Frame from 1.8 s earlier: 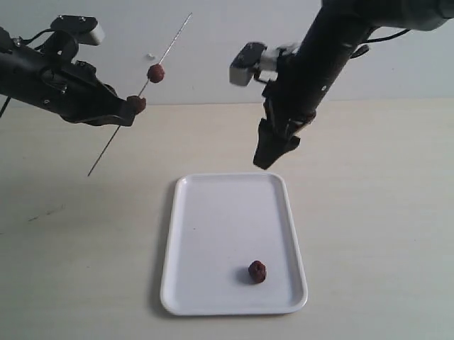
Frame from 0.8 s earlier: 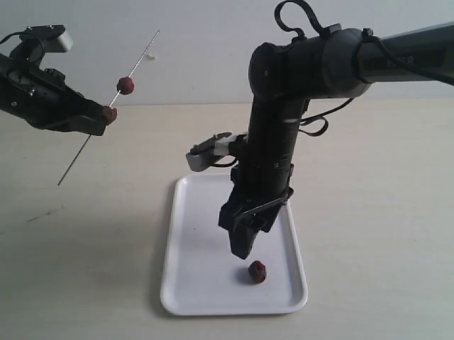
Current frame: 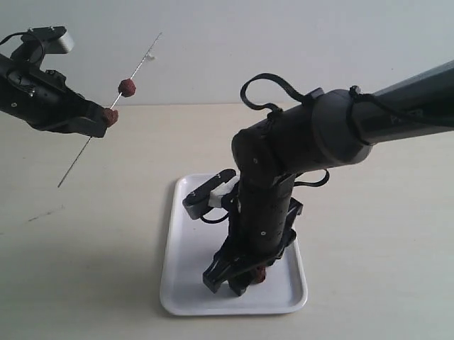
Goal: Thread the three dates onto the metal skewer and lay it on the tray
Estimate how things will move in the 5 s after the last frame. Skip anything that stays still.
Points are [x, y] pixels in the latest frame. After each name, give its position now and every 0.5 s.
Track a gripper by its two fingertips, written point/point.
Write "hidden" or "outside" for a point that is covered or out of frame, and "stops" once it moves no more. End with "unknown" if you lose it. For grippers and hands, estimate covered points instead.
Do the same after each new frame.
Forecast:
thin metal skewer: [110, 110] [110, 110] [110, 110] [110, 110] [111, 112] [122, 128] [136, 136] [154, 131] [167, 125] [175, 126] [184, 128]
dark red date: [109, 116] [109, 116] [109, 116] [109, 116] [111, 118] [118, 136] [126, 144] [139, 139] [152, 132] [161, 132] [168, 134]
dark red date: [127, 88] [127, 88] [127, 88] [127, 88] [129, 89] [144, 110] [157, 125] [172, 126] [184, 120] [192, 121] [200, 124]
robot's left gripper: [104, 131]/[105, 131] [104, 131]/[105, 131] [104, 131]/[105, 131] [104, 131]/[105, 131] [105, 134]/[107, 134] [112, 155]/[113, 156] [112, 155]/[112, 156] [127, 139]/[128, 141] [146, 138]/[147, 139] [149, 137]/[150, 139] [157, 139]/[158, 140]
robot's right gripper: [233, 295]/[264, 267] [228, 292]/[262, 267] [246, 293]/[266, 278] [247, 287]/[262, 275] [254, 214]/[268, 203] [268, 142]/[281, 143] [289, 111]/[297, 118] [288, 103]/[295, 112] [279, 94]/[285, 107] [279, 82]/[284, 97] [280, 94]/[286, 108]

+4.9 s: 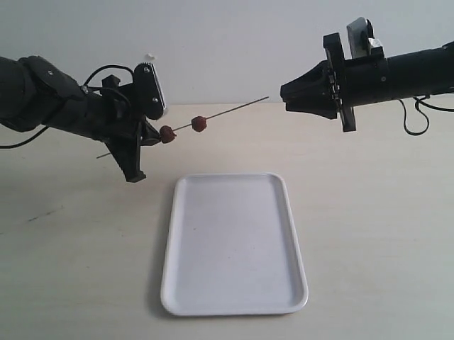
thin metal skewer: [183, 127] [189, 130] [195, 132] [199, 133] [193, 135] [187, 134] [188, 129] [199, 124] [206, 126] [215, 133] [232, 135]
dark red date: [167, 134] [172, 136] [178, 139] [181, 141] [175, 140] [169, 138] [170, 135] [182, 132] [195, 136] [212, 142] [230, 143]
dark red date: [199, 124] [204, 126] [210, 129] [214, 131] [209, 133] [203, 132] [203, 127] [213, 119] [220, 114] [230, 114] [247, 114]
robot's left gripper: [157, 138]/[158, 140] [166, 144]/[166, 145] [171, 144]/[171, 146] [176, 146]/[177, 147] [177, 146]/[177, 147] [150, 136]/[151, 138] [162, 138]/[162, 140] [176, 139]/[176, 141] [187, 146]/[188, 147] [207, 157]/[208, 156] [233, 164]/[234, 164]
robot's right gripper: [279, 92]/[285, 107] [280, 94]/[286, 109] [280, 99]/[287, 113] [281, 101]/[287, 114] [282, 104]/[286, 113] [283, 109]/[287, 117] [299, 110]/[305, 117] [293, 95]/[298, 102] [283, 64]/[289, 69] [267, 44]/[275, 48] [267, 41]/[274, 45]

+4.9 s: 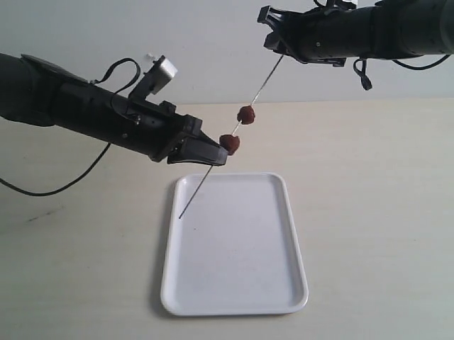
thin metal skewer: [231, 136] [236, 132] [238, 127] [241, 121] [245, 114] [249, 107] [251, 100] [254, 88] [248, 83] [243, 78] [240, 67]
dark red date: [229, 144] [233, 140] [235, 135] [238, 130] [242, 123] [245, 117] [247, 111] [250, 96] [247, 86] [243, 80] [240, 69]
dark red date: [246, 115] [248, 110] [248, 107] [250, 102] [254, 97] [257, 92] [259, 87] [263, 74] [260, 69] [251, 65] [243, 57]
robot's left gripper: [227, 160]/[228, 160] [233, 155]/[234, 155] [234, 148]/[235, 147] [245, 150]/[246, 149] [243, 146]/[244, 146] [246, 134]/[247, 133] [250, 122]/[251, 121] [252, 98]/[253, 97] [245, 92]/[246, 91] [242, 78]/[243, 78] [242, 76]/[243, 76]
robot's right gripper: [267, 41]/[274, 45] [267, 41]/[274, 45] [267, 41]/[274, 45] [265, 39]/[272, 44] [264, 39]/[272, 44] [266, 39]/[273, 44] [270, 36]/[277, 40] [275, 28]/[282, 33] [275, 26]/[282, 31] [247, 28]/[254, 32] [232, 41]/[239, 44]

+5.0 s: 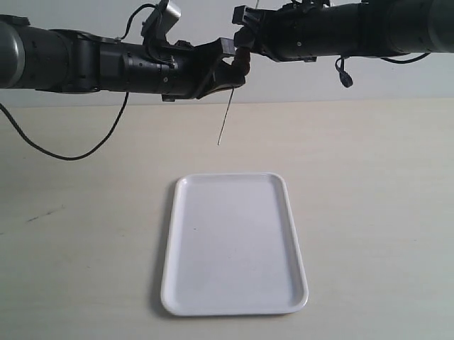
thin metal skewer: [240, 67] [240, 67] [238, 73] [237, 78] [235, 88] [237, 90] [237, 95] [234, 115] [228, 150] [239, 192] [236, 212]
dark red date: [240, 69] [240, 69] [238, 74] [237, 80] [236, 88] [238, 91] [238, 96] [236, 115] [230, 148] [243, 188] [239, 208]
dark red date: [243, 57] [242, 57] [240, 63] [238, 69] [238, 76] [241, 79] [241, 84] [240, 103] [234, 137] [246, 177] [244, 196]
dark red date: hidden hidden hidden hidden [243, 63] [248, 66] [249, 72] [246, 91] [240, 124] [255, 164] [251, 183]
robot's left gripper: [242, 76]/[243, 76] [243, 78]/[244, 77] [242, 85]/[243, 85] [241, 90]/[242, 90] [239, 99]/[240, 98] [241, 101]/[242, 100] [242, 104]/[243, 104] [237, 126]/[239, 126] [231, 158]/[232, 158] [248, 205]/[250, 205] [241, 219]/[242, 219]
robot's right gripper: [232, 41]/[239, 44] [232, 41]/[238, 45] [230, 45]/[238, 49] [224, 47]/[244, 55] [223, 51]/[245, 59] [229, 51]/[251, 60] [233, 44]/[256, 51] [278, 43]/[300, 53] [282, 46]/[303, 56] [276, 49]/[297, 60] [272, 54]/[293, 65]

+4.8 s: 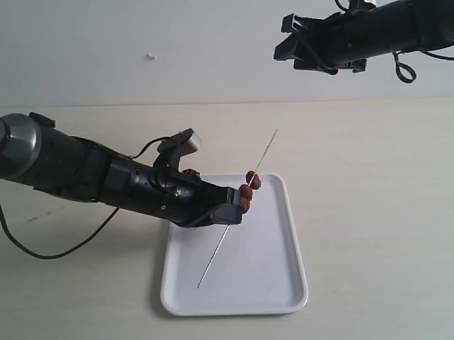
thin metal skewer: [238, 208] [233, 217] [228, 226] [225, 233] [222, 238] stops
dark red date: [241, 205] [237, 212] [233, 219] [230, 226] [227, 231] stops
dark red date: [245, 193] [241, 200] [237, 208] [235, 216] [231, 221] stops
dark red date: [253, 180] [248, 188] [244, 197] [242, 205] [241, 209] stops
robot's left gripper: [242, 218]/[243, 218] [239, 223]/[240, 223] [235, 232]/[236, 231] [231, 241]/[232, 240] [225, 247]/[242, 243] [214, 251]/[247, 243] [172, 179]/[172, 179] [77, 153]/[77, 153] outside outside outside
robot's right gripper: [273, 53]/[294, 63] [271, 55]/[292, 66] [269, 58]/[290, 69] [270, 58]/[290, 69] [268, 60]/[288, 70] [267, 60]/[287, 71] [272, 49]/[272, 49] [388, 77]/[389, 77] outside outside outside

